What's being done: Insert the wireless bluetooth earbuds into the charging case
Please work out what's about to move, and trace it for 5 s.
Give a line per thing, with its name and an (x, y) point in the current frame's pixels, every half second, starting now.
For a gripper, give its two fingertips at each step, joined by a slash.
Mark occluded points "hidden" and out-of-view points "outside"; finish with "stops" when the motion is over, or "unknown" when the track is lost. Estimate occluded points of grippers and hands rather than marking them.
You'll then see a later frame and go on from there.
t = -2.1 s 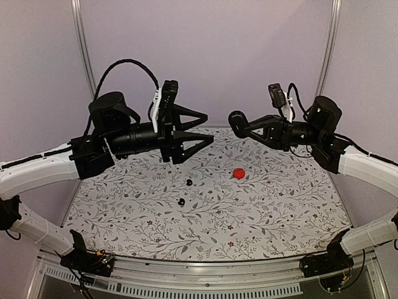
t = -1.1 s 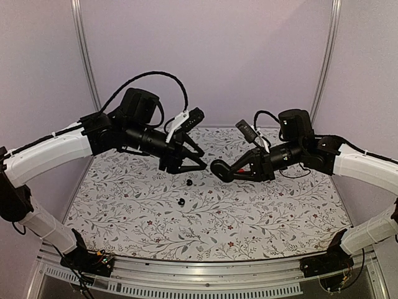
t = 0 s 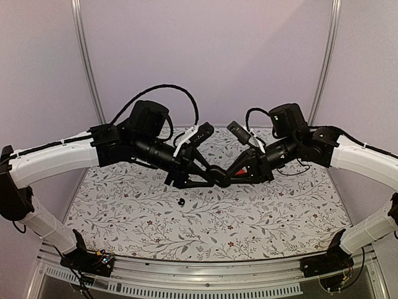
black charging case: (218, 176) (218, 179) (218, 168) (220, 156) (223, 148) (230, 151) (234, 151) (237, 151) (238, 149) stops
robot's left gripper: (214, 175)/(214, 184) (215, 179)/(215, 184) (214, 169)/(213, 175) (218, 152)/(219, 157) (218, 150)/(219, 156) (227, 151)/(227, 157) (232, 153)/(232, 159) (234, 152)/(234, 158) (235, 149)/(235, 155) stops
robot's right gripper: (225, 181)/(224, 178) (225, 184)/(224, 180) (228, 171)/(228, 161) (254, 162)/(256, 143) (253, 161)/(254, 142) (249, 161)/(245, 147) (247, 164)/(243, 151) (244, 164)/(241, 154) (244, 162)/(241, 152) (244, 158)/(242, 149) (244, 158)/(241, 148)

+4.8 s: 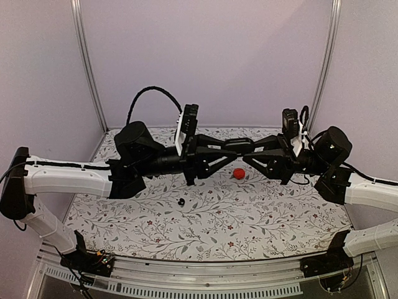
black charging case: (239, 147) (239, 148) (239, 147) (239, 148) (238, 147) (238, 148) (237, 151) (236, 156) (235, 160) stops
robot's left gripper: (235, 148)/(236, 154) (236, 149)/(237, 154) (236, 148)/(237, 154) (236, 150)/(236, 156) (236, 149)/(237, 155) (236, 148)/(237, 154) (228, 146)/(233, 166) (220, 136)/(230, 163) (224, 141)/(235, 167) (221, 139)/(234, 163) (212, 130)/(227, 149)
robot's right gripper: (244, 157)/(241, 149) (243, 157)/(240, 149) (243, 157)/(240, 148) (245, 158)/(241, 146) (243, 156)/(240, 147) (242, 154)/(239, 148) (240, 157)/(238, 151) (239, 166)/(237, 159) (237, 168)/(236, 161) (237, 170)/(236, 163) (238, 171)/(236, 164)

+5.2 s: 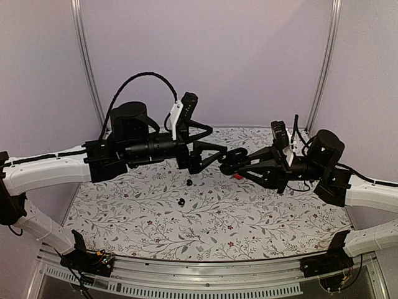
black charging case: (234, 162) (241, 169) (247, 172) (249, 181) (251, 190) (253, 196) (252, 195) (250, 194) stops
robot's left gripper: (211, 130)/(225, 149) (165, 127)/(184, 133) (164, 177)/(180, 185) (171, 181)/(184, 187) (173, 178)/(186, 184) (175, 179)/(187, 184) (179, 187)/(185, 190) (184, 196)/(189, 198) (183, 199)/(188, 201) stops
robot's right gripper: (238, 171)/(237, 164) (244, 176)/(243, 170) (252, 181)/(251, 174) (254, 189)/(252, 181) (257, 200)/(255, 190) (258, 208)/(255, 198) (256, 205)/(254, 195) (255, 204)/(253, 195) stops

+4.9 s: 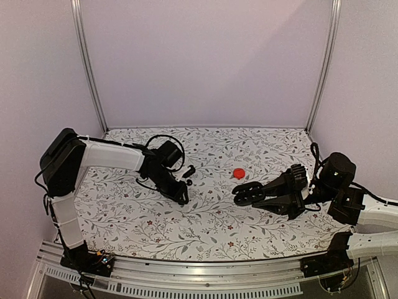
black charging case: (249, 194) (248, 194) (248, 193) (248, 193) (251, 195) (250, 194) (239, 190) (238, 188) (239, 188) (239, 187) (240, 184)
black earbud: (182, 202) (181, 201) (178, 200) (177, 199) (183, 172) (193, 173) (215, 186) (225, 194) (229, 191) (233, 190) (238, 189)
robot's left gripper: (182, 200)/(187, 202) (181, 199)/(185, 201) (177, 197)/(182, 199) (178, 197)/(178, 197) (180, 172)/(180, 172) (189, 172)/(189, 172) (212, 185)/(212, 185) (222, 194)/(222, 194) (226, 192)/(226, 192) (229, 190)/(229, 190) (233, 189)/(233, 189)
robot's right gripper: (253, 203)/(251, 194) (252, 203)/(251, 194) (252, 203)/(251, 194) (252, 203)/(251, 194) (255, 205)/(253, 196) (254, 204)/(252, 194) (244, 200)/(242, 191) (242, 197)/(241, 188) (242, 197)/(241, 189) (242, 196)/(241, 188) (243, 194)/(242, 185)

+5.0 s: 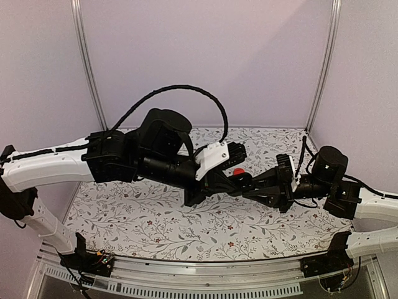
black charging case: (240, 184) (241, 182) (241, 186) (243, 185) (243, 186) (242, 189) (243, 191) (248, 185) (248, 189) (247, 192) (247, 192)
robot's left gripper: (233, 189)/(233, 189) (230, 176)/(232, 189) (205, 147)/(210, 162) (219, 164)/(223, 183) (227, 168)/(230, 187) (228, 161)/(233, 179) (206, 148)/(214, 162) (173, 162)/(179, 163) (191, 176)/(196, 179) (194, 164)/(201, 169) (192, 173)/(197, 177)
robot's right gripper: (243, 194)/(242, 185) (245, 193)/(244, 184) (245, 192)/(244, 183) (246, 192)/(245, 184) (246, 193)/(245, 185) (246, 198)/(245, 190) (247, 199)/(245, 191) (252, 193)/(251, 186) (251, 196)/(250, 188) (252, 200)/(250, 192) (251, 200)/(250, 193)

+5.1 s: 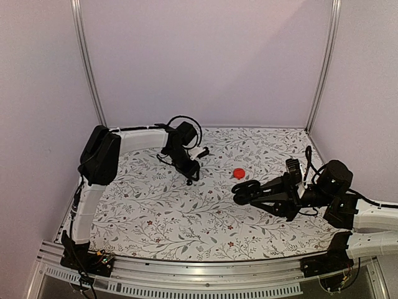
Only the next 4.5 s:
black earbud: (189, 183) (187, 186) (186, 190) (186, 192) (186, 192) (186, 192) (186, 192) (186, 192) (186, 189) (186, 187)
robot's left gripper: (192, 177)/(197, 180) (184, 185)/(189, 188) (183, 180)/(187, 183) (179, 187)/(182, 193) (186, 185)/(186, 193) (187, 189)/(187, 196) (185, 189)/(186, 195) (186, 189)/(186, 194) (185, 188)/(185, 191) (185, 186)/(185, 187)

